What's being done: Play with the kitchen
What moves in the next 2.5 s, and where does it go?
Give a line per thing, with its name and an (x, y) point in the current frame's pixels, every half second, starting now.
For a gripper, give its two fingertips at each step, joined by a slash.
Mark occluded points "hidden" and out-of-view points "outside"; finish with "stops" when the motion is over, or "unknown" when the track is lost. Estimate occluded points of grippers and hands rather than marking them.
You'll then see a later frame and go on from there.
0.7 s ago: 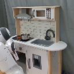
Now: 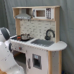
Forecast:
white robot gripper: (8, 65)/(12, 64) (6, 64)/(10, 63) (5, 63)/(9, 62) (4, 63)/(8, 62) (3, 62)/(7, 62) (3, 62)/(7, 62)

